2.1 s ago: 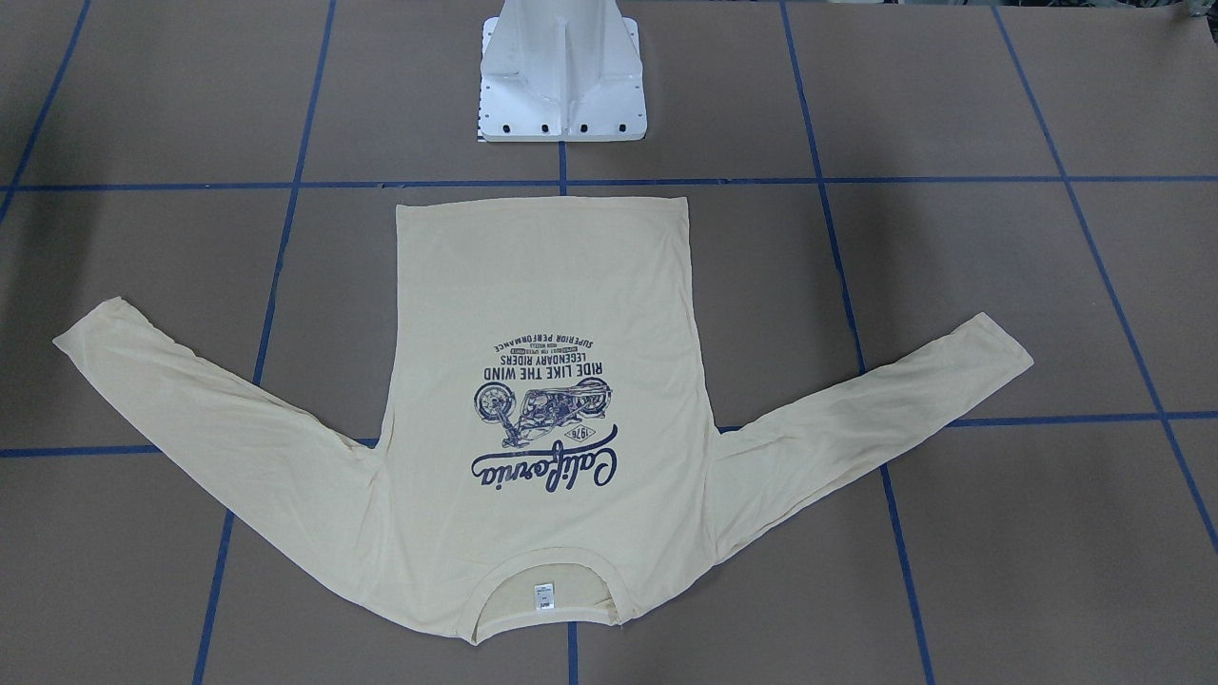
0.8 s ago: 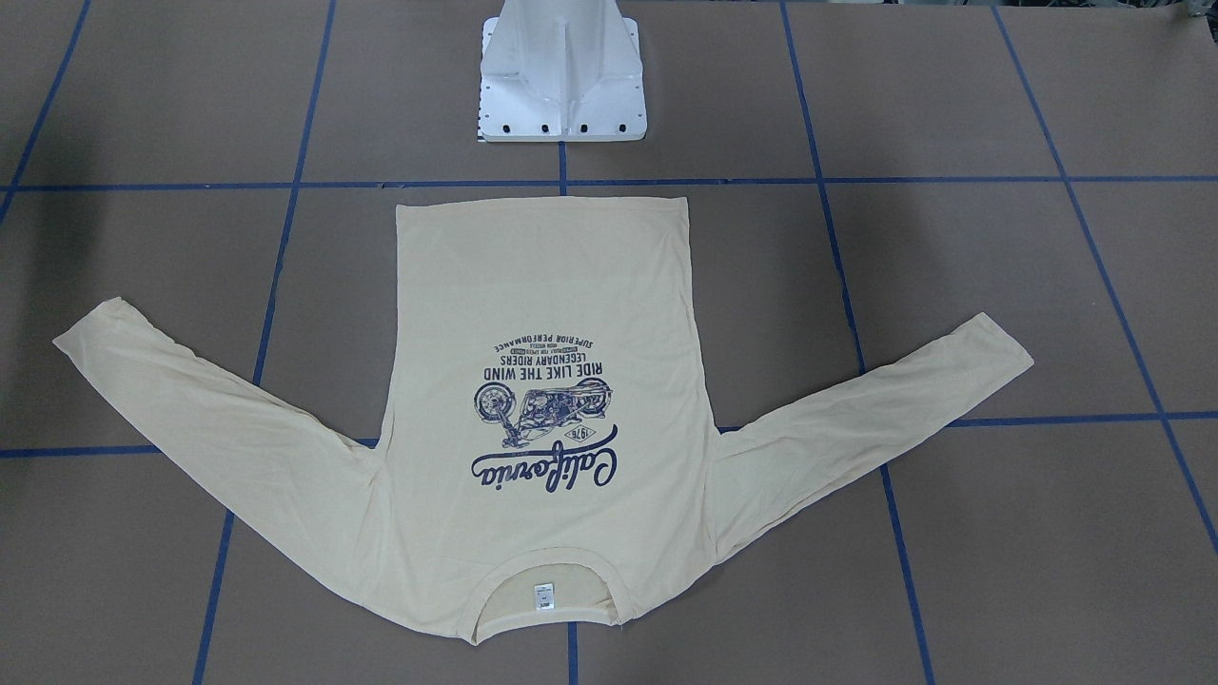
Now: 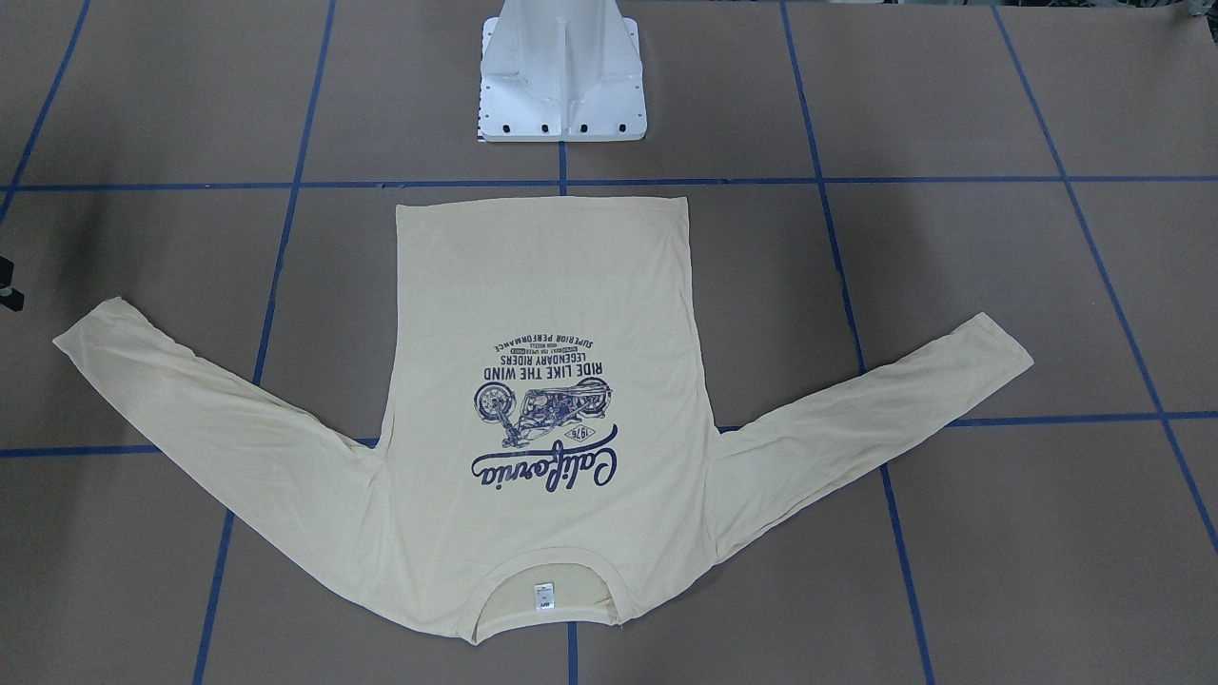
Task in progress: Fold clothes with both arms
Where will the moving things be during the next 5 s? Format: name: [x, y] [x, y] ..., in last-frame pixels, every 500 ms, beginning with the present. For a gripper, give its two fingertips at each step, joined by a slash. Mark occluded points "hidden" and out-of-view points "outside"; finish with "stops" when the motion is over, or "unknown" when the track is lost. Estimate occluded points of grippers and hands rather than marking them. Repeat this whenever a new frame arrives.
cream long-sleeve shirt: [527, 430] [527, 430] [527, 430] [527, 430] [527, 430] [527, 430] [527, 430] [527, 430] [533, 431] [540, 432] [559, 434]
robot's left gripper: outside outside outside outside outside outside outside outside outside/[1212, 251] stops
robot's right gripper: [19, 306]/outside [77, 312]/[3, 333] [109, 306]/[39, 326] [122, 306]/[53, 323] [127, 312]/[61, 327] [118, 317]/[75, 327] [111, 321]/[96, 325] [99, 330]/[96, 331] [105, 318]/[102, 319] [189, 330]/[186, 331] [336, 364]/[332, 366]

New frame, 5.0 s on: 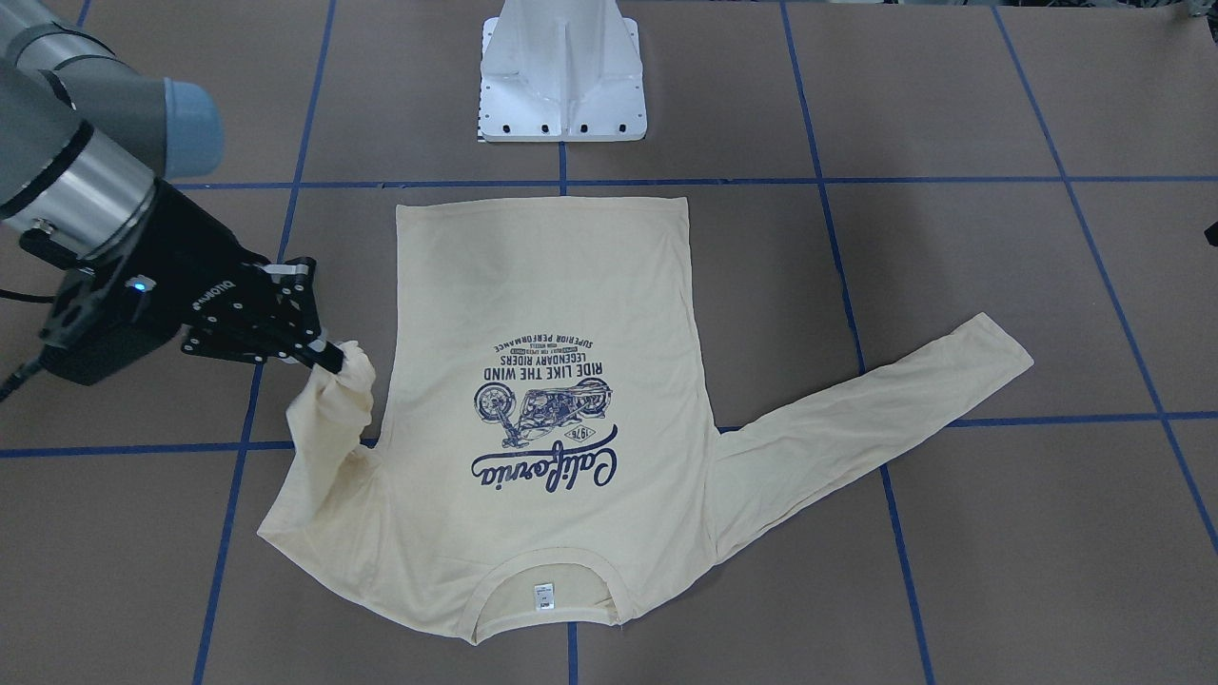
robot's left gripper: outside/[1209, 243] outside/[1209, 245] outside/[1208, 247] outside/[1209, 248] outside/[1209, 249] outside/[1209, 249] outside/[1207, 250] outside/[1169, 273] [1165, 318]/[1094, 313] [1087, 327]/[1025, 331] [1057, 339]/[1000, 344]
robot's right gripper: [340, 366]/[337, 368] [505, 418]/[502, 420] [577, 433]/[573, 434] [597, 436]/[594, 437] [629, 443]/[625, 444] [675, 442]/[628, 456] [695, 434]/[614, 451] [622, 419]/[541, 430] [505, 403]/[421, 414] [370, 377]/[283, 394] [350, 371]/[263, 389]

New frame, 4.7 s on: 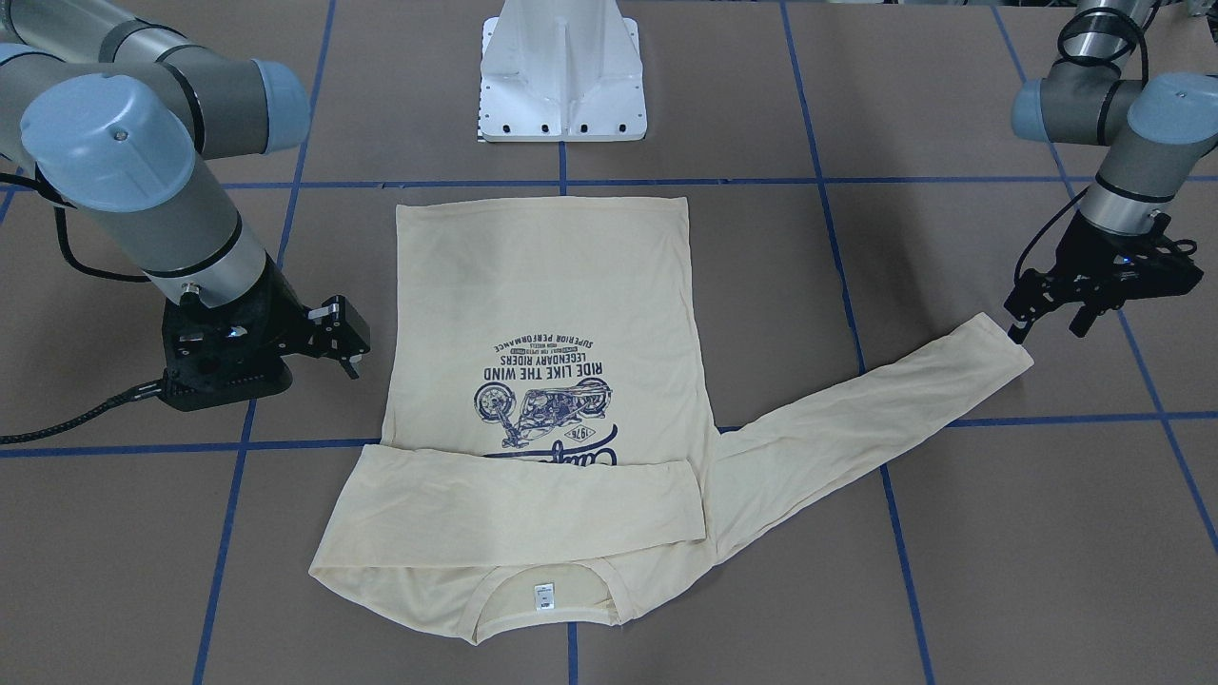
cream long-sleeve shirt: [579, 434] [579, 434] [579, 434] [579, 434] [579, 434] [576, 434] [573, 434] [568, 434] [552, 434] [542, 434] [540, 434]
robot's left gripper: [1072, 336]/[1013, 341] [1047, 339]/[991, 343] [1031, 339]/[981, 343] [1021, 340]/[979, 343] [1004, 343]/[987, 344] [989, 338]/[987, 338] [942, 322]/[940, 322] [885, 353]/[884, 353] [762, 321]/[760, 321] [605, 311]/[604, 311] [557, 365]/[555, 365]
robot's right gripper: [355, 373]/[267, 390] [348, 370]/[261, 388] [346, 366]/[260, 385] [344, 366]/[258, 384] [343, 367]/[256, 385] [339, 366]/[252, 384] [302, 340]/[217, 356] [245, 308]/[163, 319] [224, 296]/[142, 304] stops

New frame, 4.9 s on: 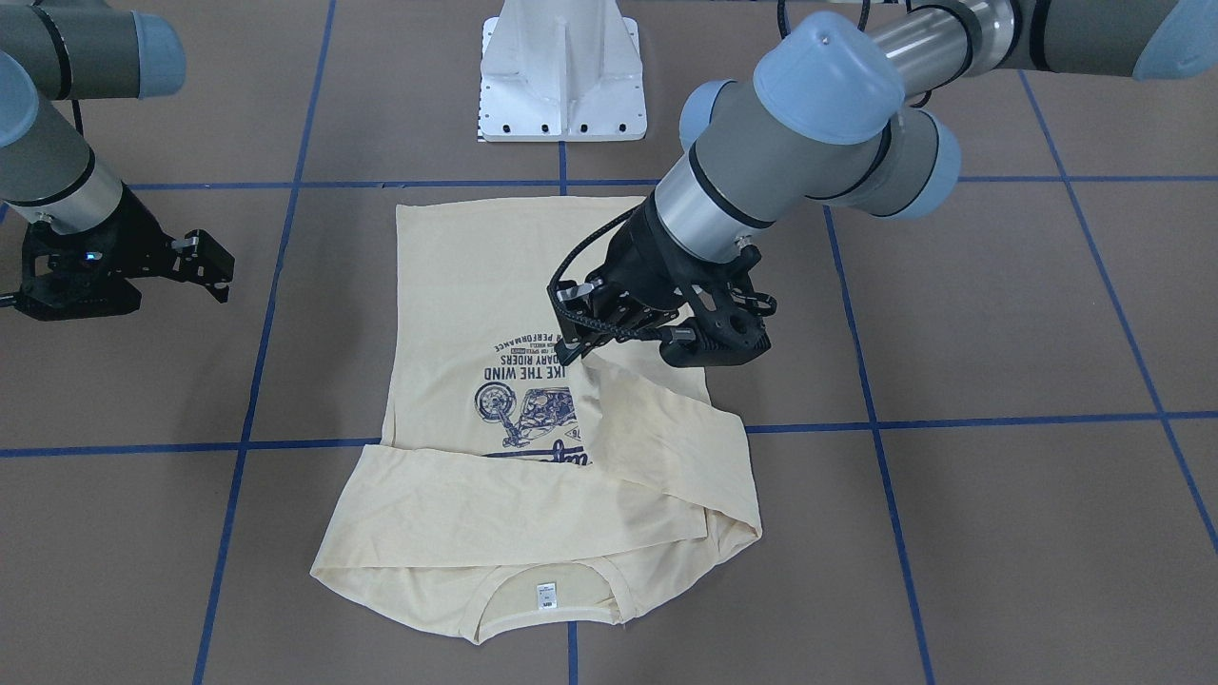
robot's left gripper: [565, 356]/[563, 356] [522, 384]/[520, 384] [476, 392]/[475, 392] [468, 392]/[436, 389] [473, 364]/[400, 349] [546, 300]/[478, 286] [612, 247]/[545, 234] [623, 245]/[556, 233] [621, 243]/[553, 230] stops
robot's right gripper: [224, 297]/[143, 304] [225, 298]/[145, 306] [227, 300]/[147, 307] [230, 300]/[149, 308] [233, 300]/[153, 308] [272, 285]/[197, 293] [368, 258]/[302, 268] [412, 235]/[349, 241] [428, 222]/[369, 228] [426, 220]/[375, 224] [425, 216]/[388, 218]

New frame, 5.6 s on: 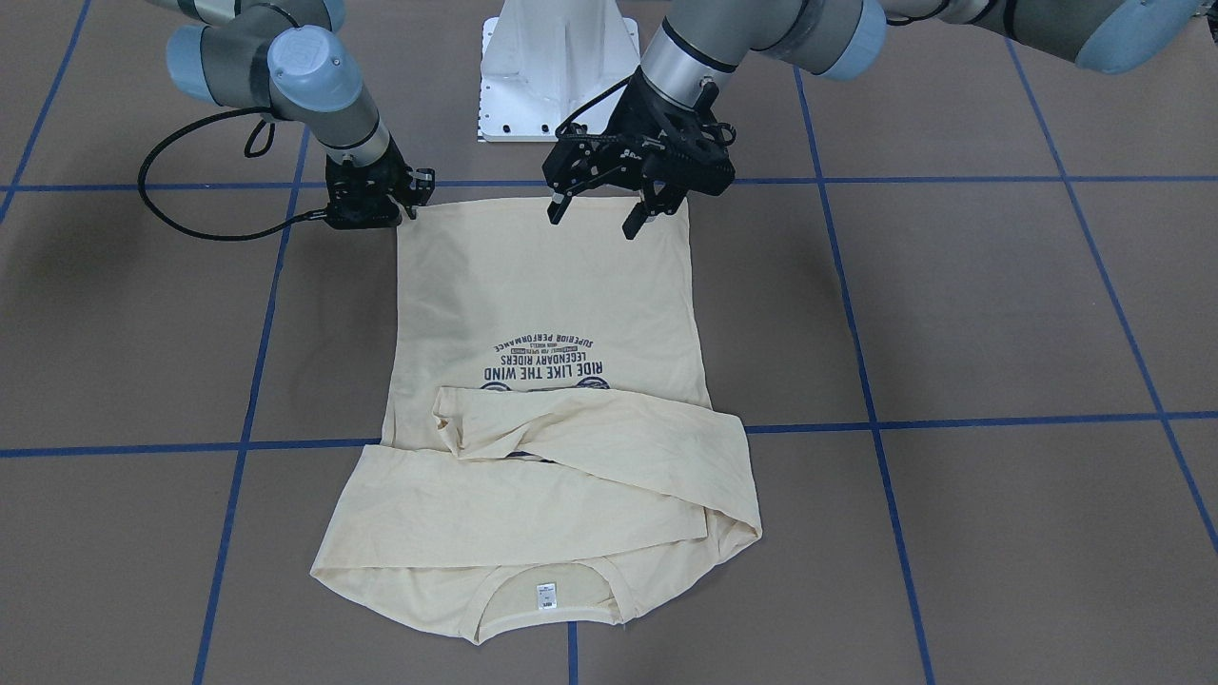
robot's left gripper: [623, 236]/[555, 221] [626, 238]/[558, 223] [662, 241]/[597, 234] [689, 222]/[630, 222] [697, 206]/[640, 210] [693, 206]/[644, 210] [693, 210]/[651, 214] [699, 212]/[660, 217] [699, 212]/[666, 216] [694, 208]/[666, 211] [688, 206]/[670, 208]
robot's right gripper: [417, 214]/[391, 215] [404, 212]/[403, 212] stops

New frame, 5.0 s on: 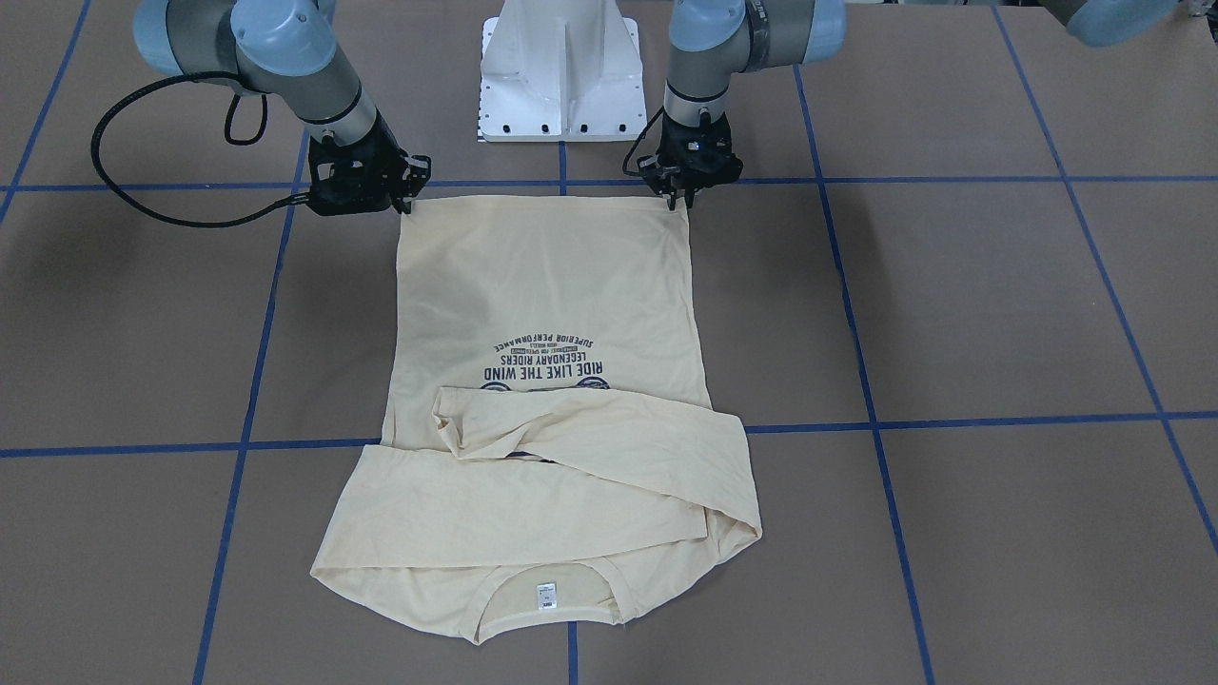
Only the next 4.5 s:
cream long-sleeve shirt: [540, 434] [540, 432] [540, 430] [540, 428] [542, 398] [544, 367] [546, 335] [548, 356] [550, 381] [551, 391]
robot's left gripper: [688, 206]/[670, 208] [684, 206]/[673, 207] [676, 203]/[675, 203] [676, 189]/[675, 189] [691, 146]/[690, 146] [674, 92]/[674, 92] [675, 106]/[674, 106] [708, 170]/[707, 170] [737, 255]/[736, 255] [745, 308]/[744, 308]
robot's right gripper: [407, 209]/[405, 209] [405, 209]/[404, 209] [404, 210]/[403, 210] [405, 202]/[403, 202] [397, 160]/[396, 161] [398, 107]/[397, 108] [390, 146]/[388, 146] [376, 211]/[375, 211] [353, 282]/[351, 282] [356, 352]/[355, 352]

